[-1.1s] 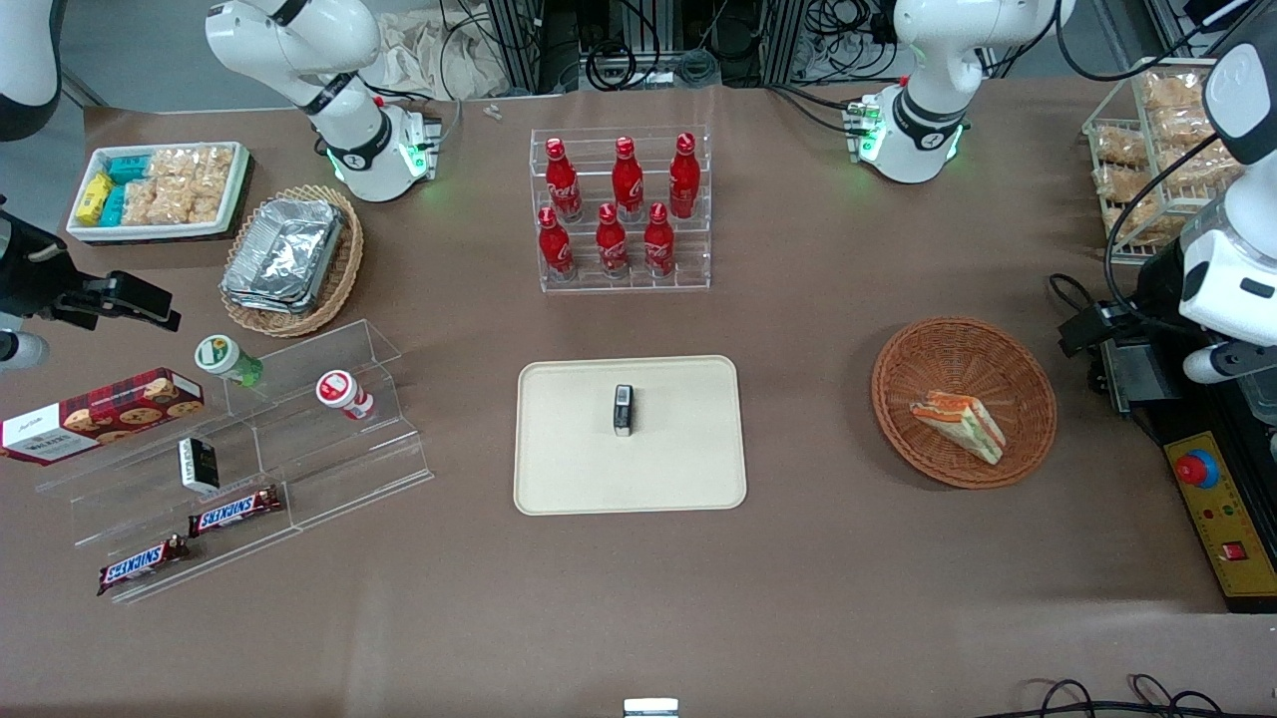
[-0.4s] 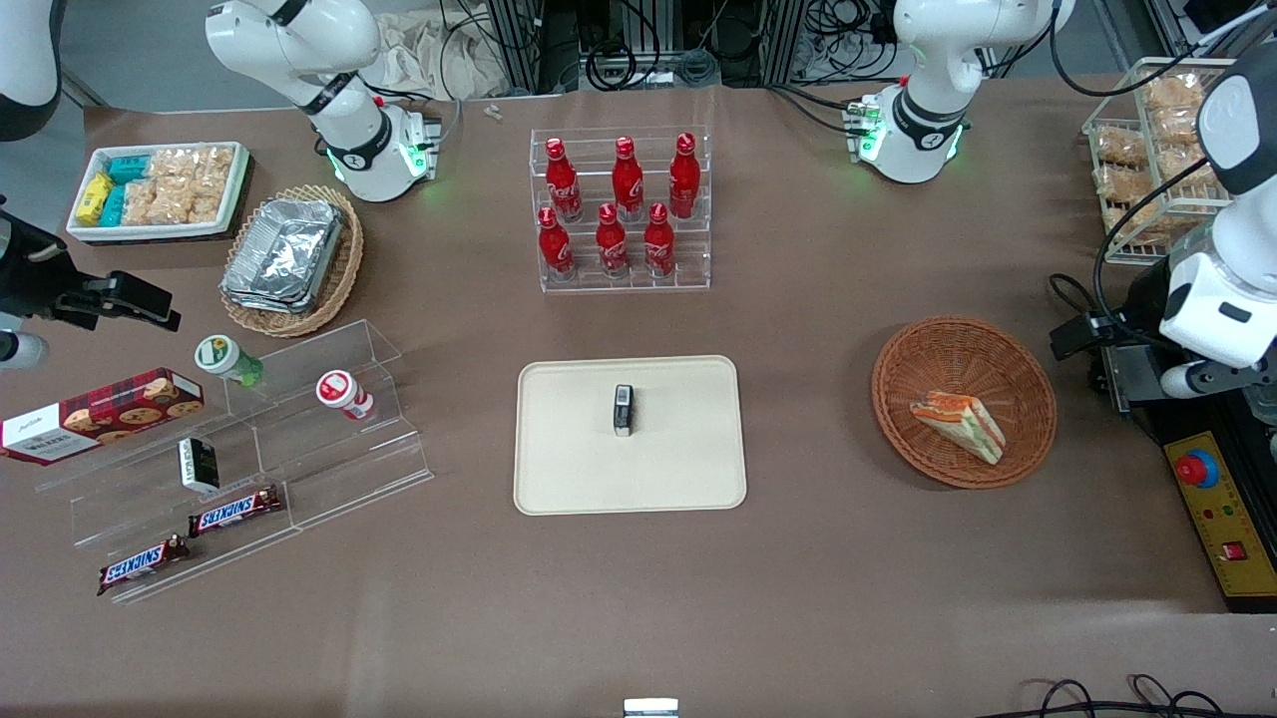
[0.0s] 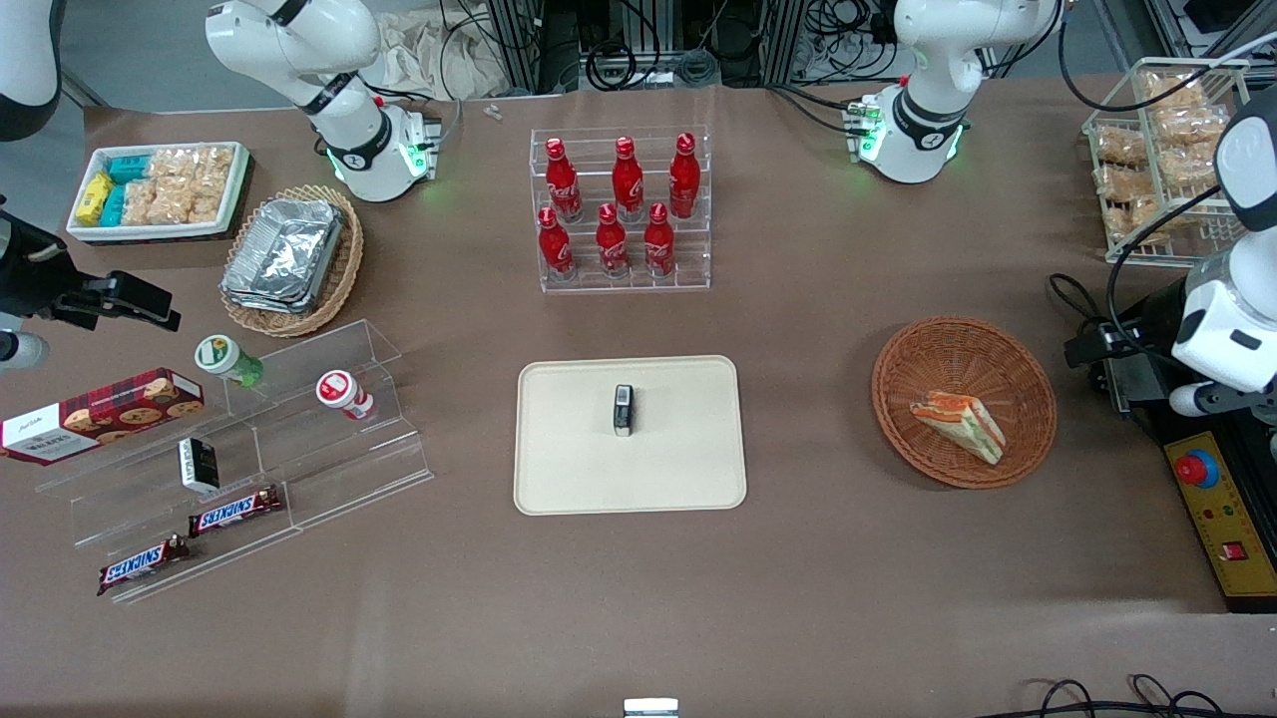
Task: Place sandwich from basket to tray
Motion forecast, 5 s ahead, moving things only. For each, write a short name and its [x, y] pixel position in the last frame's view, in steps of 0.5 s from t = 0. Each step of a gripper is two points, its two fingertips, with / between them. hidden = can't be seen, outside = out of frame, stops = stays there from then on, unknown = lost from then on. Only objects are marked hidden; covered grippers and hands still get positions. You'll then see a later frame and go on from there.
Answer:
wrapped triangular sandwich: [962, 425] [962, 425] [962, 425] [962, 425] [962, 425] [962, 425] [962, 425] [962, 425] [976, 425] [1009, 406] [1037, 380]
gripper: [1070, 364]/[1138, 347] [1037, 431]/[1067, 382] [1016, 441]/[1033, 388] [1005, 444]/[1017, 390] [981, 445]/[994, 393] [955, 445]/[968, 395] [956, 441]/[969, 391] [957, 438]/[968, 400] [976, 431]/[980, 419] [1011, 424]/[1015, 414] [1046, 361]/[1056, 354]

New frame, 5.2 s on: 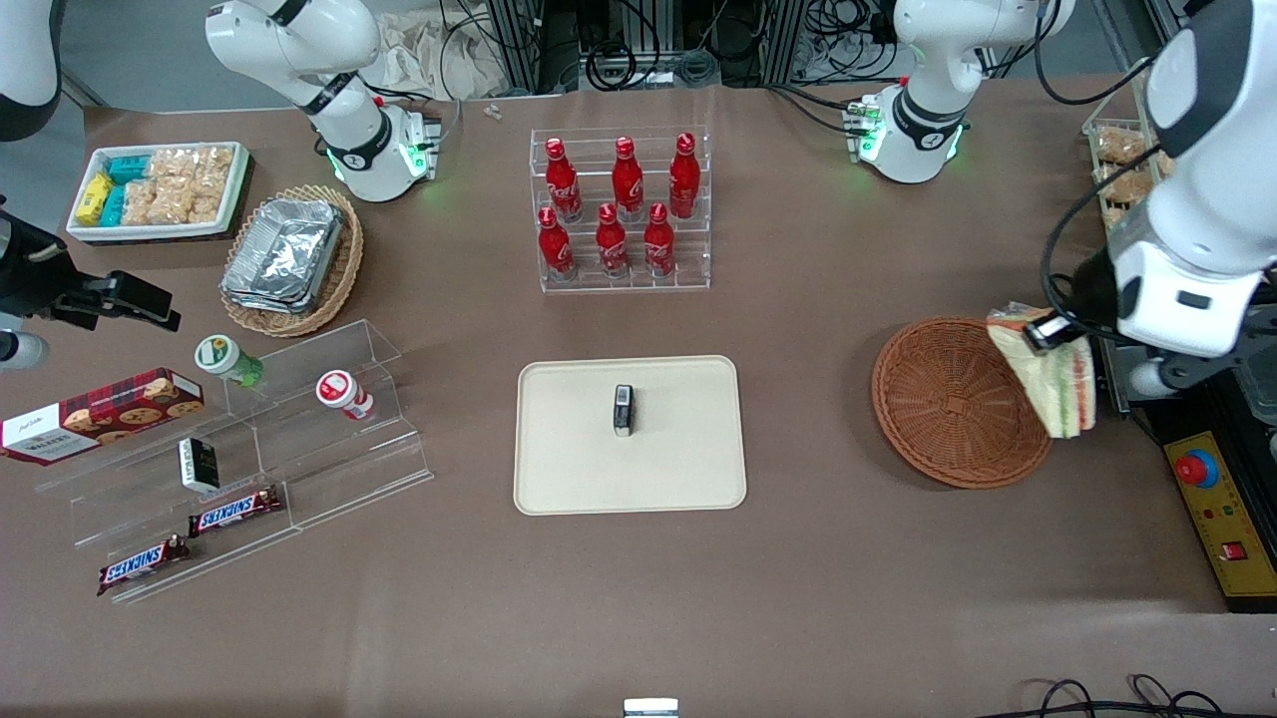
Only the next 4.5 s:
wrapped triangular sandwich: [1048, 371] [885, 383] [783, 423] [740, 448] [724, 455] stops
gripper: [1034, 354]/[1046, 348] [869, 361]/[881, 359] [764, 398]/[775, 398] [734, 428]/[744, 427] [716, 439]/[726, 438] [711, 445]/[731, 442] [699, 452]/[754, 443] [797, 414]/[860, 394] [907, 371]/[977, 350] [964, 334]/[1036, 319]

